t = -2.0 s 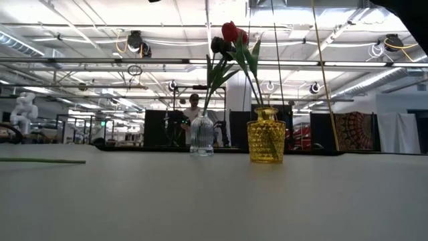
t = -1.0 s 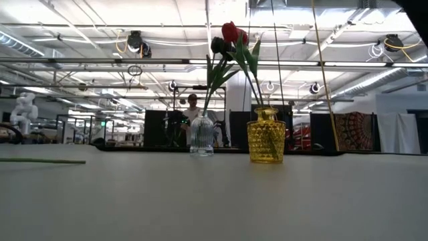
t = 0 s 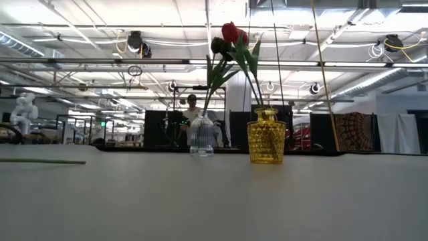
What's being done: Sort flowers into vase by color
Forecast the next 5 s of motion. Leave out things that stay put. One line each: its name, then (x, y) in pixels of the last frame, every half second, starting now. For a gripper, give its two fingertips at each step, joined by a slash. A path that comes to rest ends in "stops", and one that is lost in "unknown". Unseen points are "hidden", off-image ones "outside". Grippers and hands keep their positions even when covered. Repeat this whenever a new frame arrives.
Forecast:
robot's left gripper: outside outside outside outside outside outside outside outside (149, 40)/(147, 35) (153, 73)/(151, 68) (153, 91)/(151, 86)

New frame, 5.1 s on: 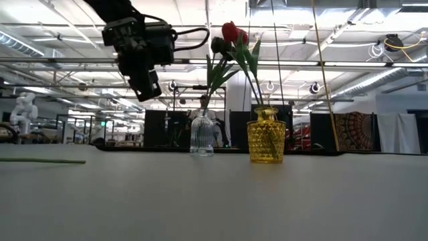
robot's left gripper: (150, 92)/(148, 87) (141, 114)/(140, 110) (121, 120)/(120, 116) (99, 120)/(99, 116) (101, 128)/(102, 125) (77, 143)/(77, 141) (59, 145)/(61, 141) (66, 148)/(71, 144) (63, 149)/(68, 147) (54, 150)/(60, 150) (58, 153)/(64, 153)

